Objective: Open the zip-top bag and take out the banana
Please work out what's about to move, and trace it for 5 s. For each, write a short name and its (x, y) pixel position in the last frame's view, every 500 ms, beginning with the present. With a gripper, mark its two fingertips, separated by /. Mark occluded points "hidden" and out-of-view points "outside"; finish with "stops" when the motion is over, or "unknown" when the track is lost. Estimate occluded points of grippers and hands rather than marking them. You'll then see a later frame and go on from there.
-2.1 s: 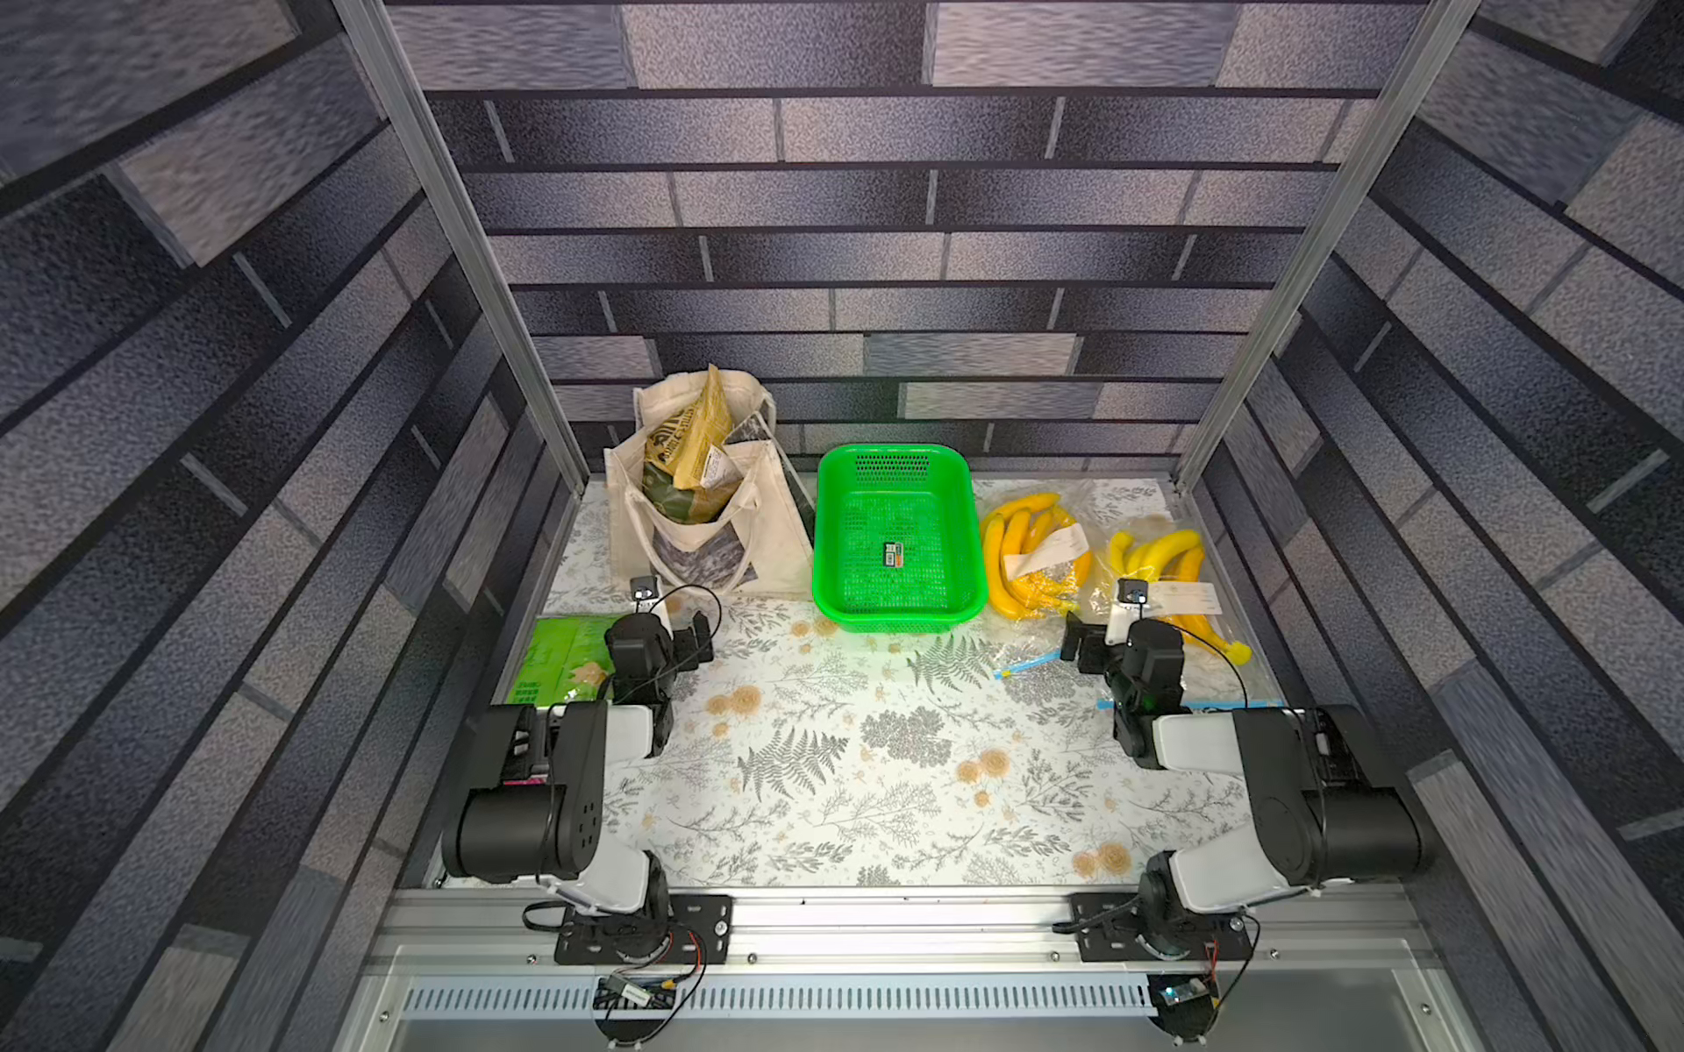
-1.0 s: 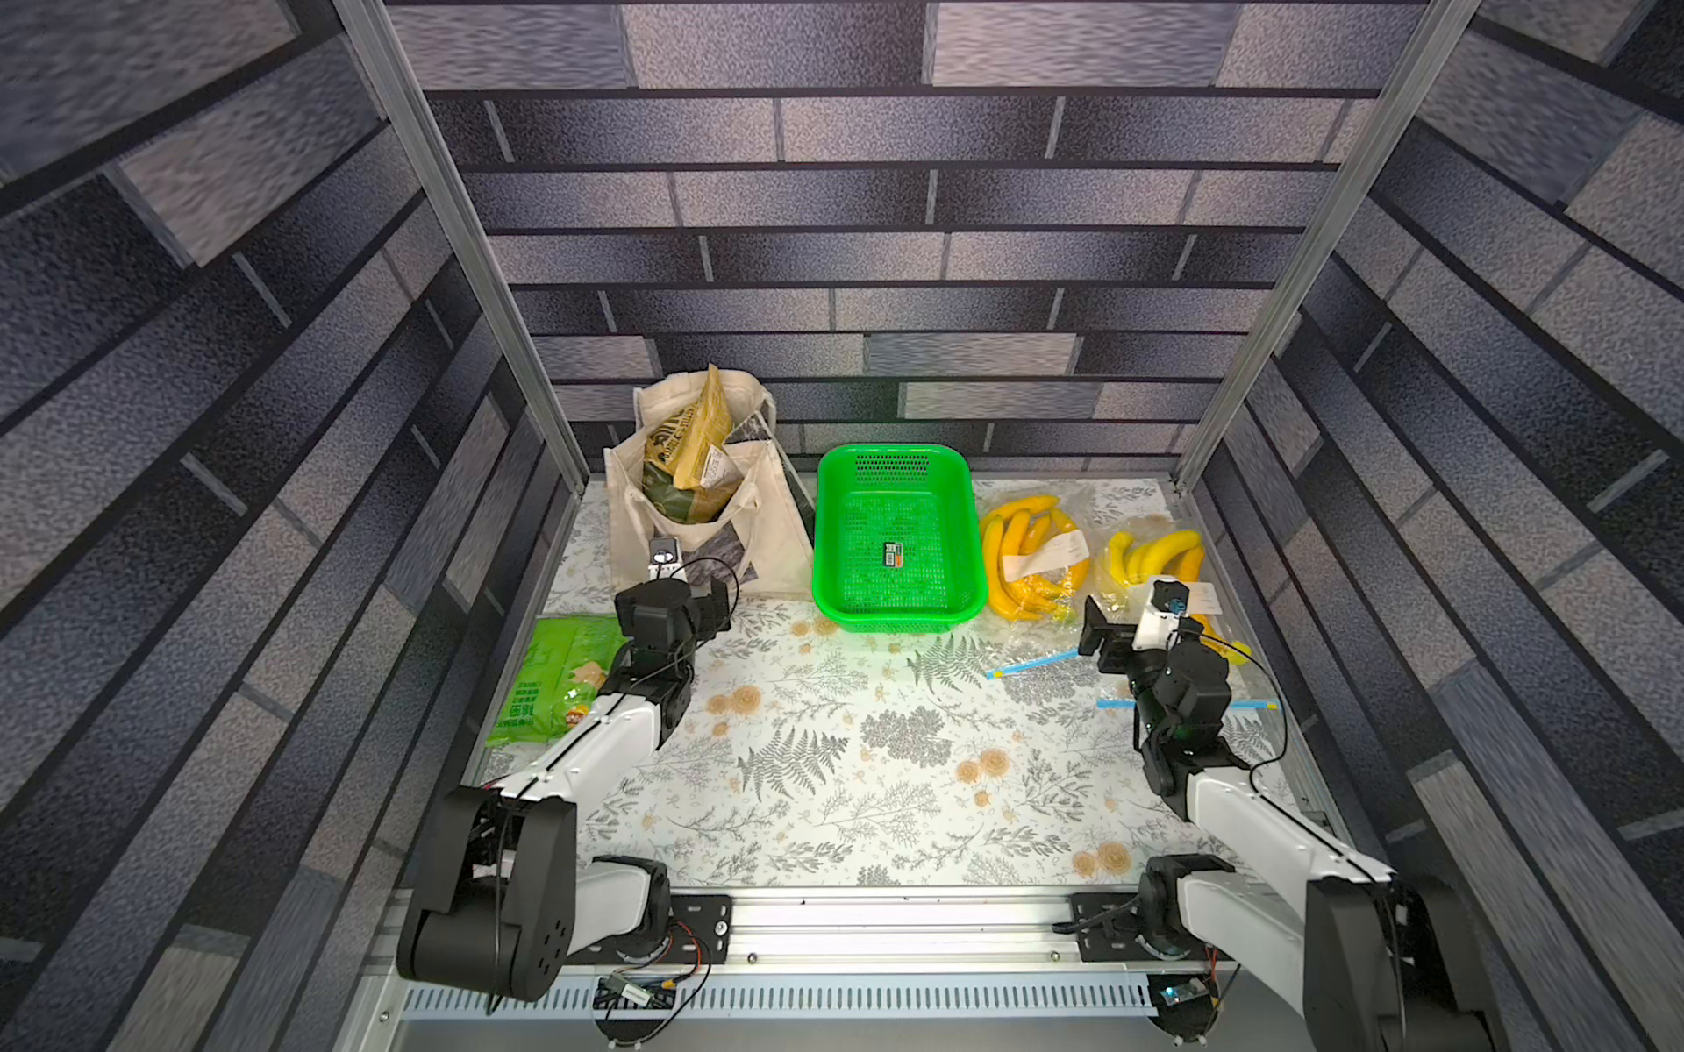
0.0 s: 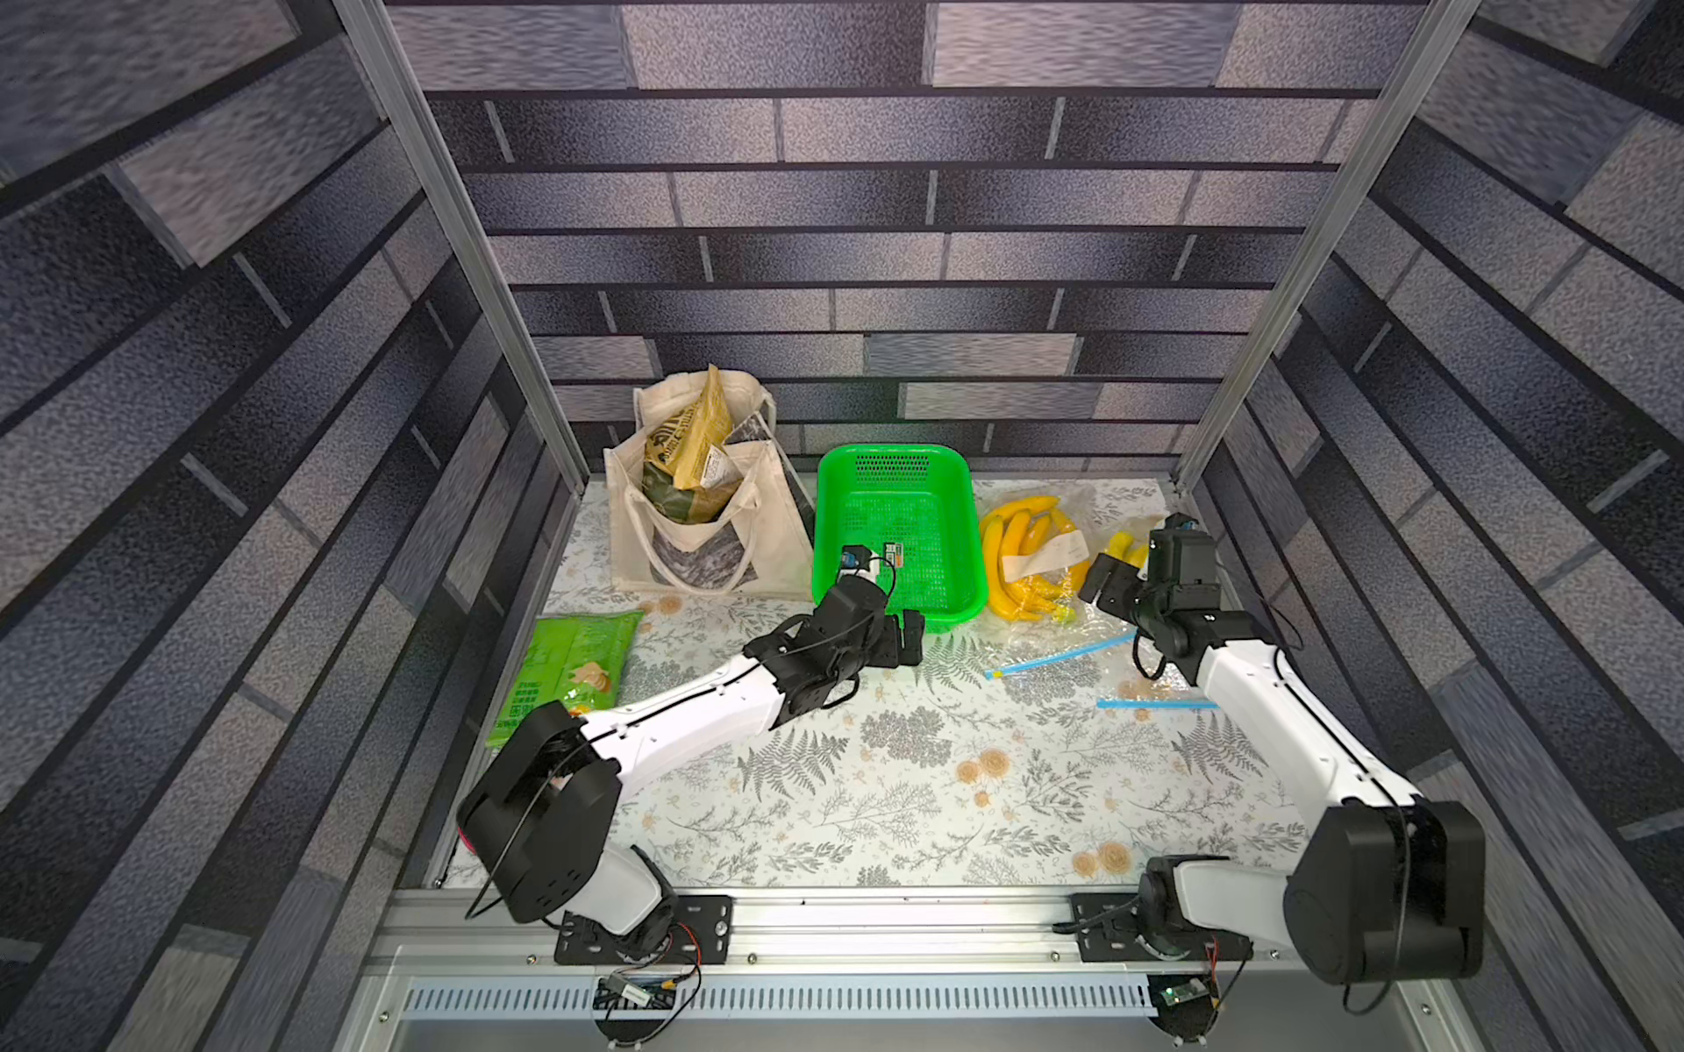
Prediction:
clear zip-top bag of bananas: (1042, 571) (1042, 571) (1042, 572) (1044, 575) (1045, 586) (1046, 602) stops
left gripper: (921, 618)/(921, 657) (963, 638)/(960, 679) (983, 641)/(980, 681) (1008, 645)/(1003, 683) (1020, 657)/(1012, 694) (1018, 671)/(1010, 706) (1016, 684)/(1008, 718) (1025, 678)/(1016, 710) (1036, 666)/(1026, 697) (1042, 662)/(1031, 690) (1027, 683)/(1017, 710)
right gripper: (1097, 558)/(1081, 597) (1084, 573)/(1071, 610) (1090, 591)/(1077, 626) (1121, 603)/(1104, 634) (1140, 621)/(1119, 648) (1141, 648)/(1121, 673) (1142, 676)/(1123, 697) (1126, 678)/(1107, 697) (1106, 674)/(1085, 691) stops

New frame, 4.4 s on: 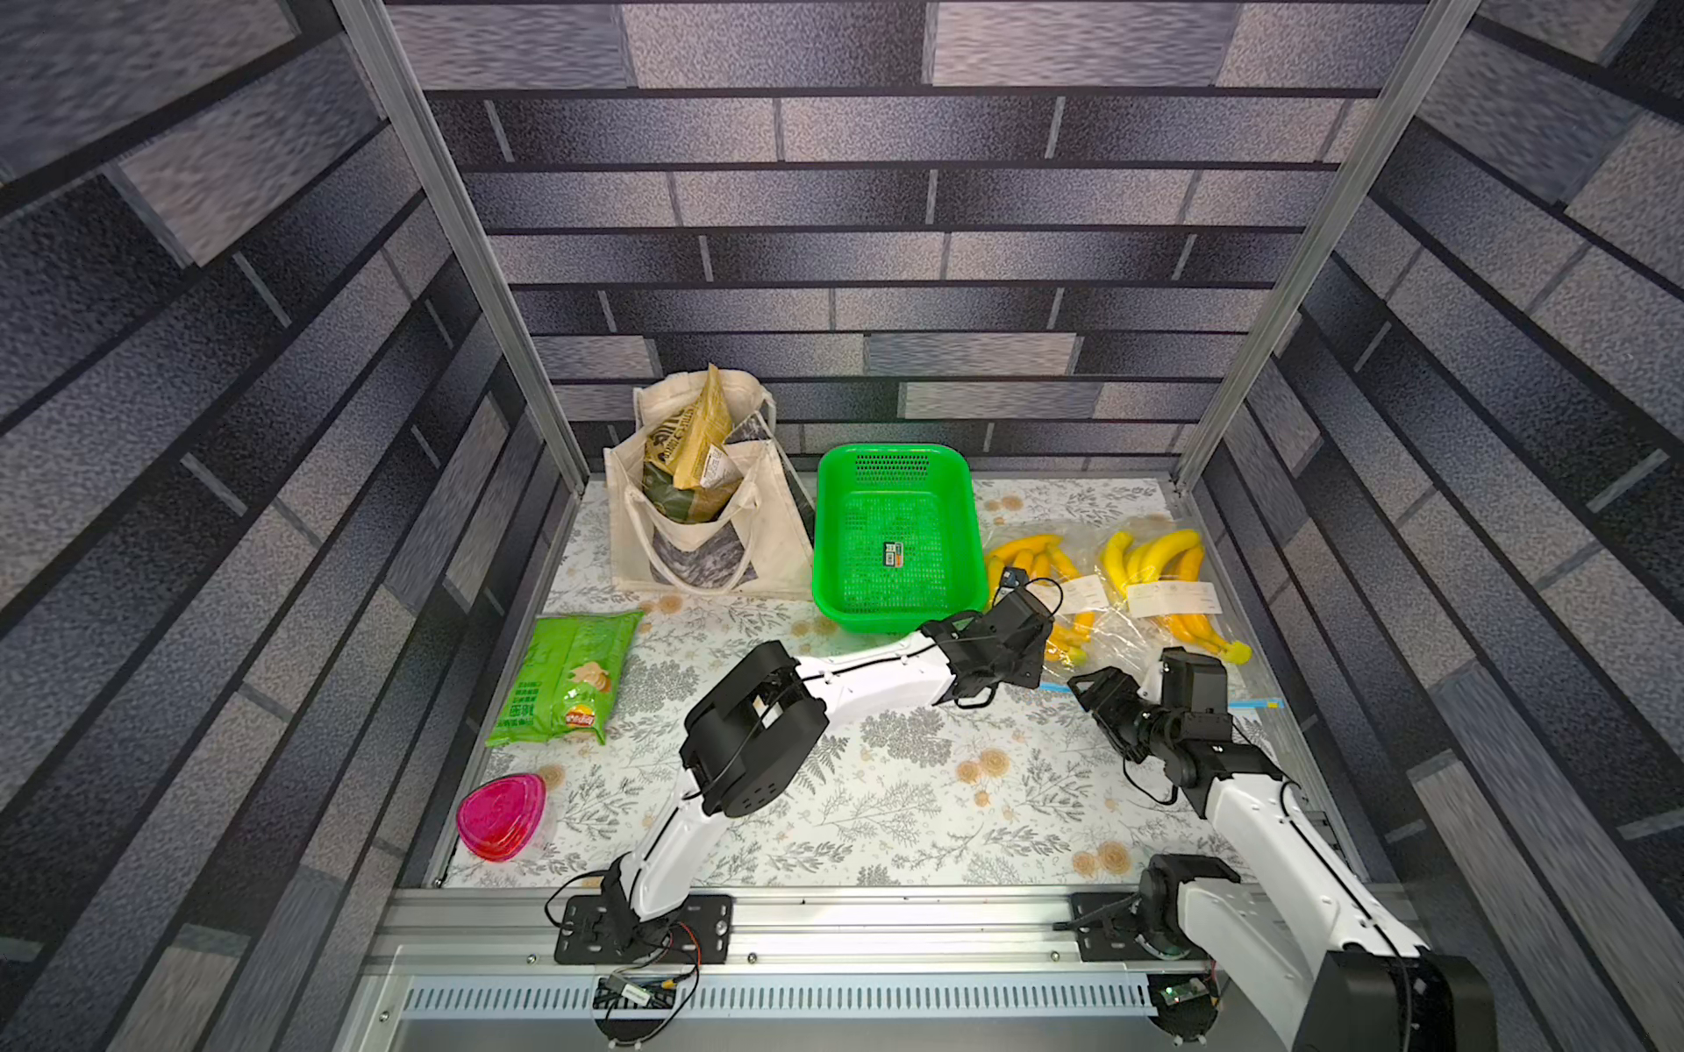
left gripper: (1045, 657)/(1034, 686) (1030, 679)/(1020, 706) (1016, 700)/(1005, 726) (1029, 710)/(1016, 731) (1037, 697)/(1021, 721) (1027, 695)/(1015, 719) (1024, 691)/(1013, 715) (1024, 687)/(1013, 711) (1021, 694)/(1010, 718) (1016, 707)/(1004, 731) (1031, 712)/(1016, 736)
right gripper: (1089, 671)/(1068, 686) (1096, 669)/(1078, 685) (1103, 668)/(1087, 684) (1105, 665)/(1089, 681) (1100, 668)/(1084, 684) (1087, 672)/(1069, 686) (1062, 684)/(1042, 697) (1045, 690)/(1024, 703) stops

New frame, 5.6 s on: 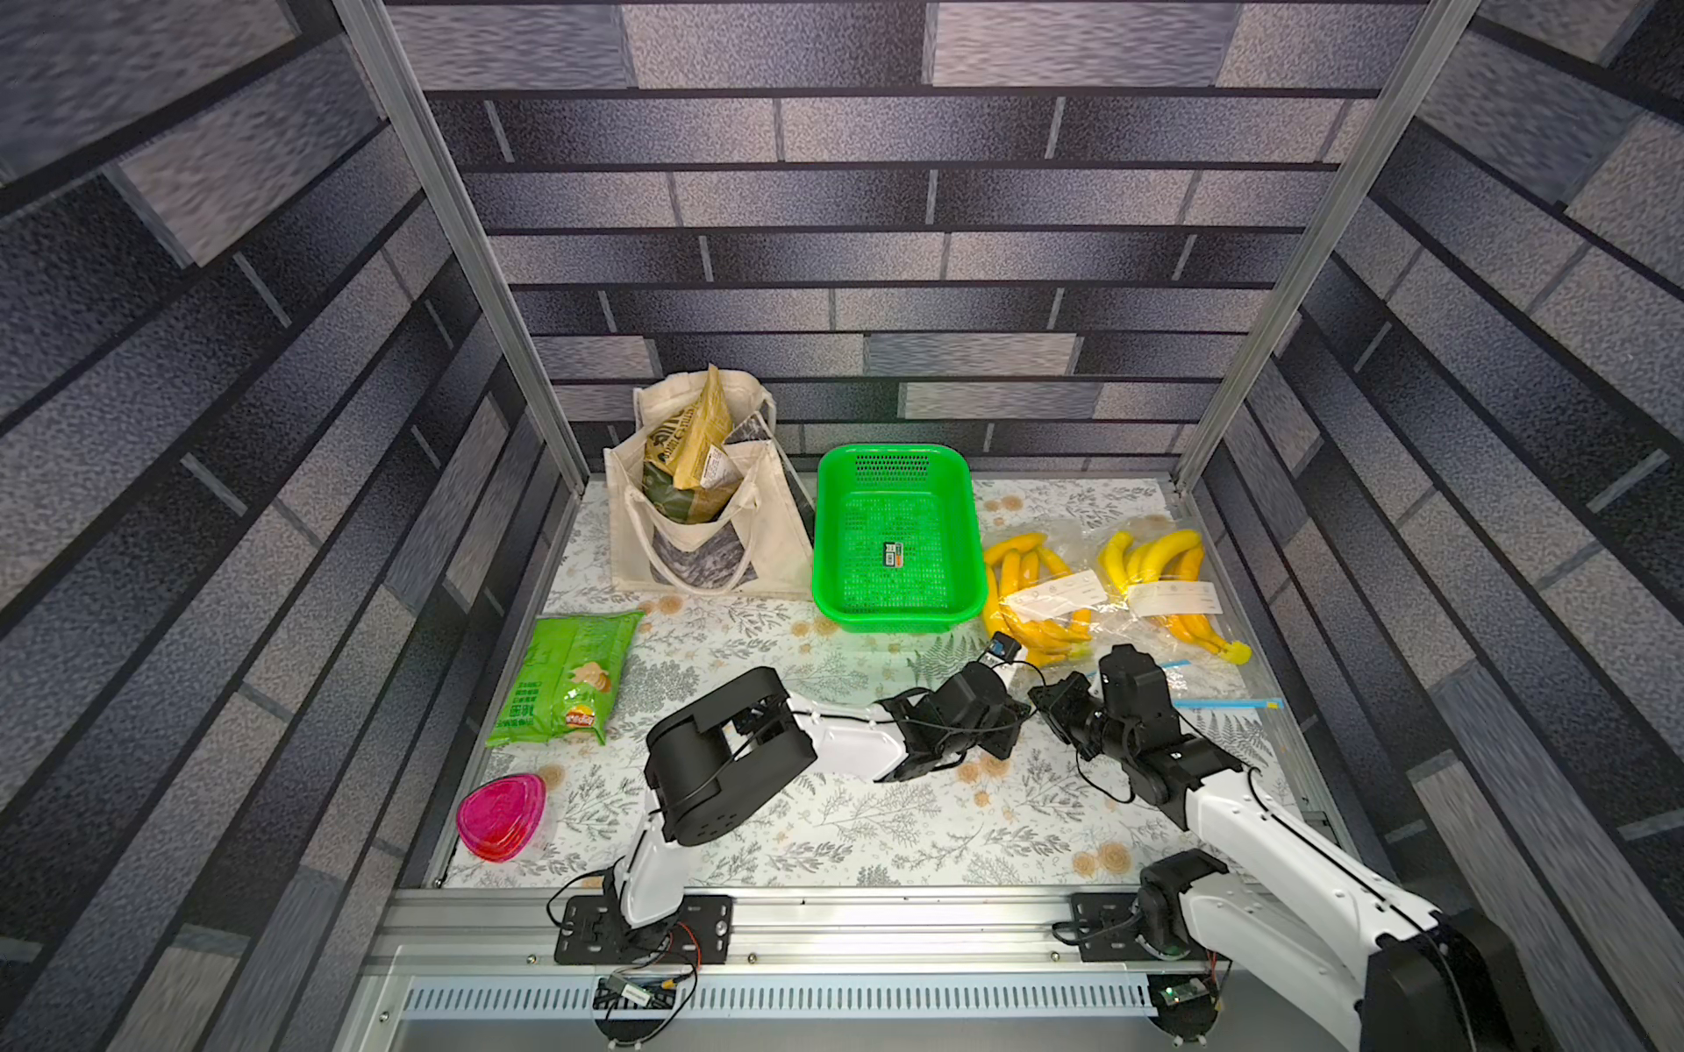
clear zip-top bag of bananas: (1045, 613) (1045, 610) (1045, 610) (1041, 613) (1037, 615) (1033, 619) (1029, 623) (1024, 628) (1019, 633) stops
left gripper: (1031, 710)/(1018, 736) (1037, 710)/(1024, 736) (1037, 707)/(1024, 734) (1024, 714)/(1013, 739) (1010, 721)/(1002, 744) (1001, 721)/(995, 742) (984, 721)/(980, 742) (963, 721)/(960, 742) (941, 721)/(941, 742) stops
right gripper: (1047, 679)/(1029, 692) (1045, 676)/(1026, 689) (1047, 673)/(1029, 686) (1054, 679)/(1037, 696) (1060, 684)/(1045, 705) (1066, 688)/(1050, 709) (1073, 691)/(1058, 712) (1080, 695)/(1066, 716) (1088, 699)/(1075, 720) stops

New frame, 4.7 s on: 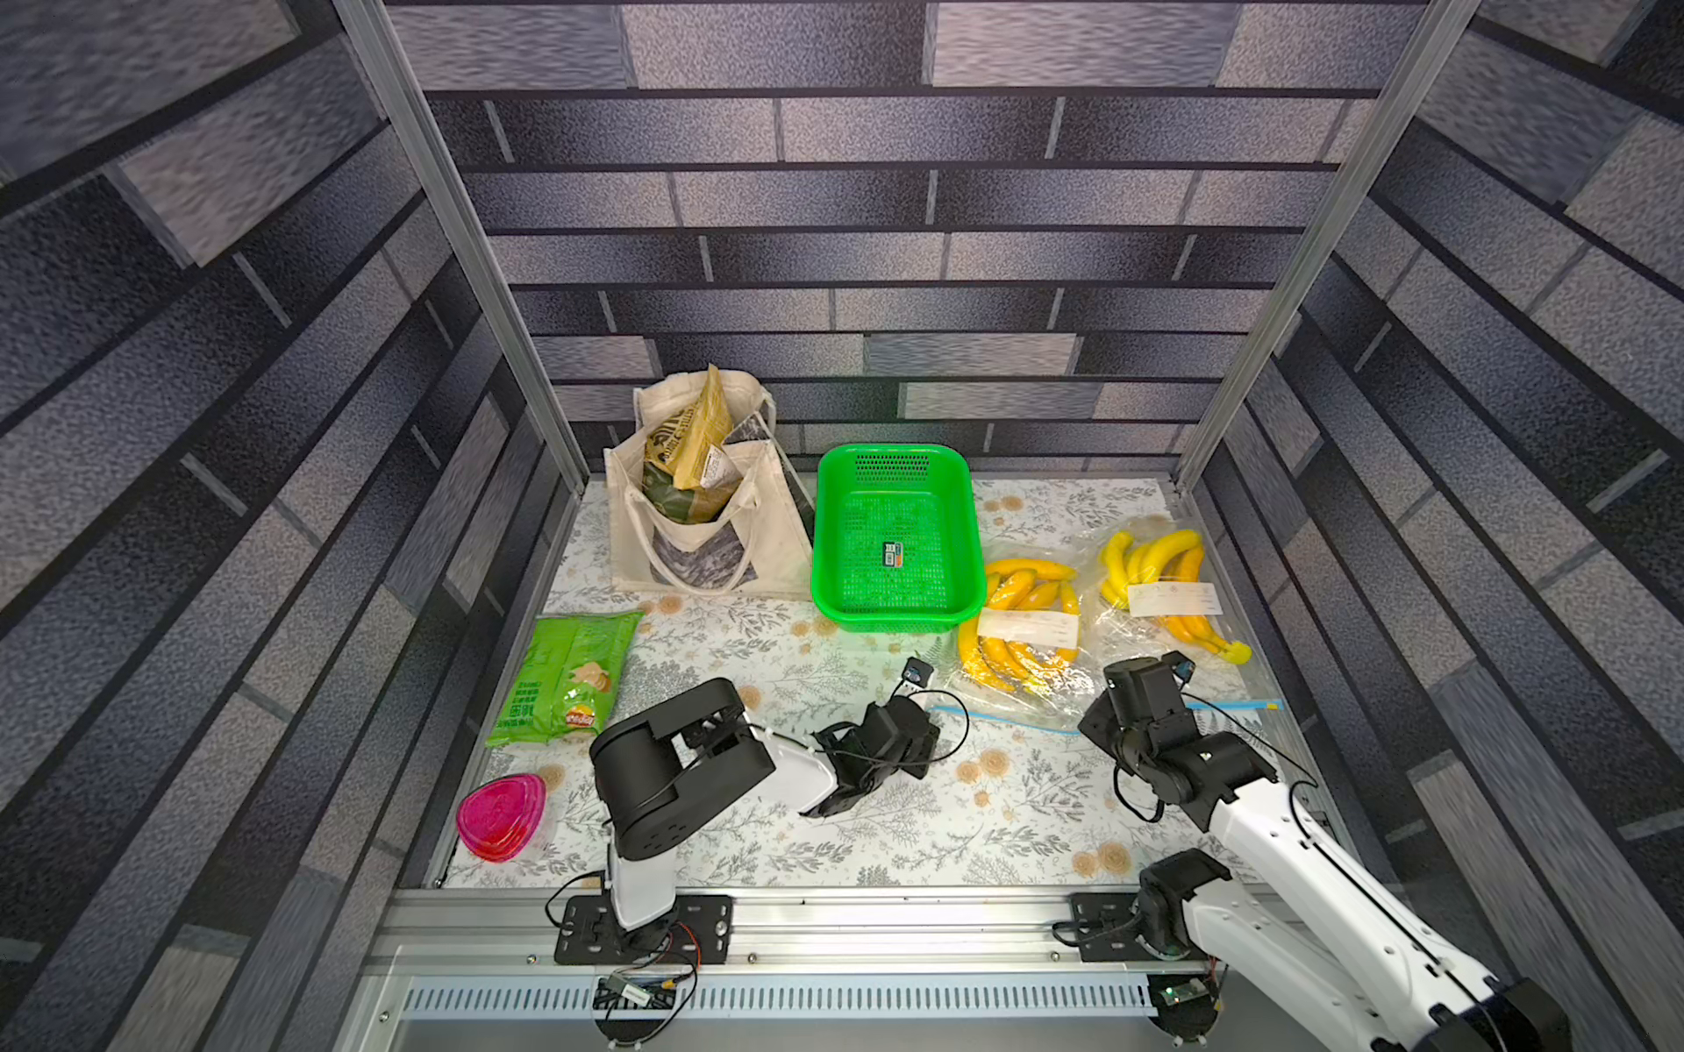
left gripper: (931, 718)/(931, 739) (931, 718)/(931, 739) (1001, 726)/(1022, 751) (1032, 718)/(1059, 739) (1042, 711)/(1067, 726) (1047, 715)/(1067, 728) (1047, 724)/(1063, 737) (1039, 734)/(1055, 744) (1023, 743)/(1034, 759) (1005, 754)/(1010, 775) (1013, 753)/(1017, 774)

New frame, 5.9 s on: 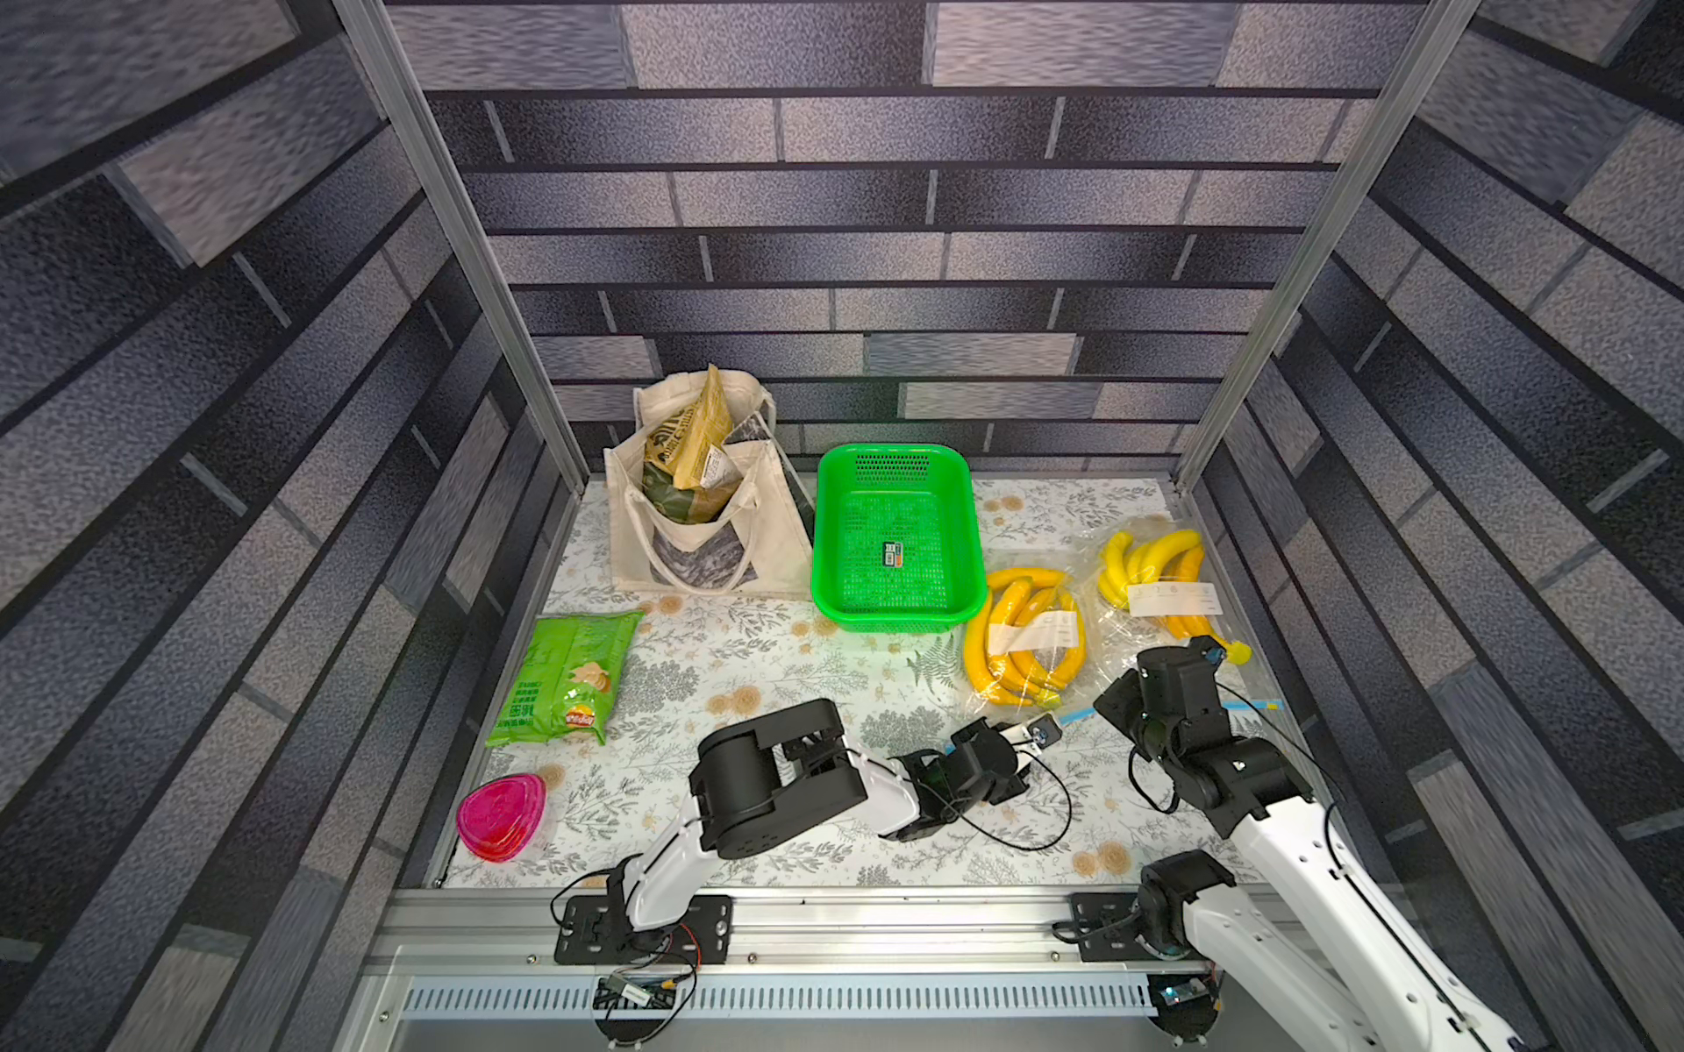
left gripper: (1026, 750)/(1029, 771) (1007, 761)/(1012, 781) (988, 772)/(994, 791) (971, 777)/(979, 797) (981, 751)/(995, 772) (1009, 715)/(1025, 740) (1026, 716)/(1045, 741) (1035, 714)/(1052, 735) (1035, 712)/(1049, 732) (1037, 697)/(1050, 716) (1047, 680)/(1060, 698)

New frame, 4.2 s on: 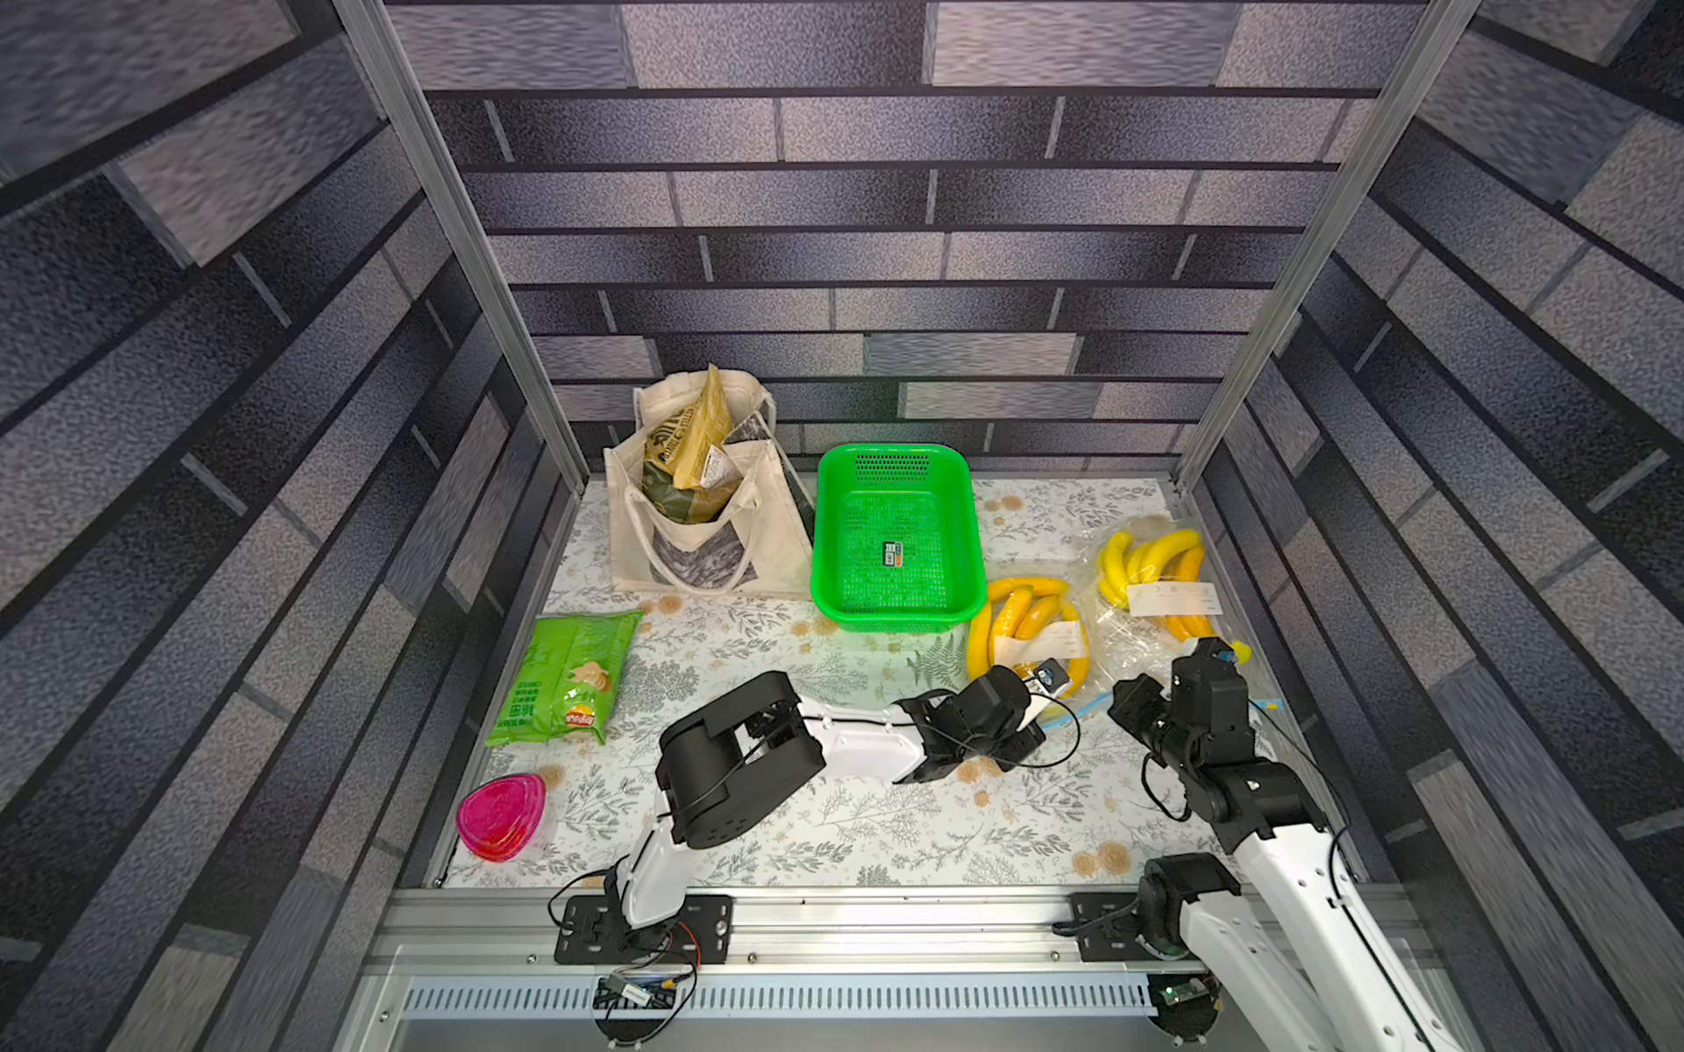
left gripper: (1034, 713)/(1047, 734) (1039, 686)/(1052, 705) (1052, 675)/(1066, 694) (1045, 665)/(1058, 683) (1024, 657)/(1037, 672) (1003, 648)/(1016, 662) (998, 642)/(1009, 656) (1005, 638)/(1012, 653) (1010, 639)/(1015, 656) stops
right gripper: (1118, 684)/(1108, 713) (1084, 681)/(1068, 694) (1095, 691)/(1078, 709) (1095, 694)/(1077, 714) (1086, 693)/(1069, 713) (1077, 692)/(1061, 711) (1072, 688)/(1056, 708) (1069, 681)/(1054, 704) (1068, 675)/(1052, 699) stops

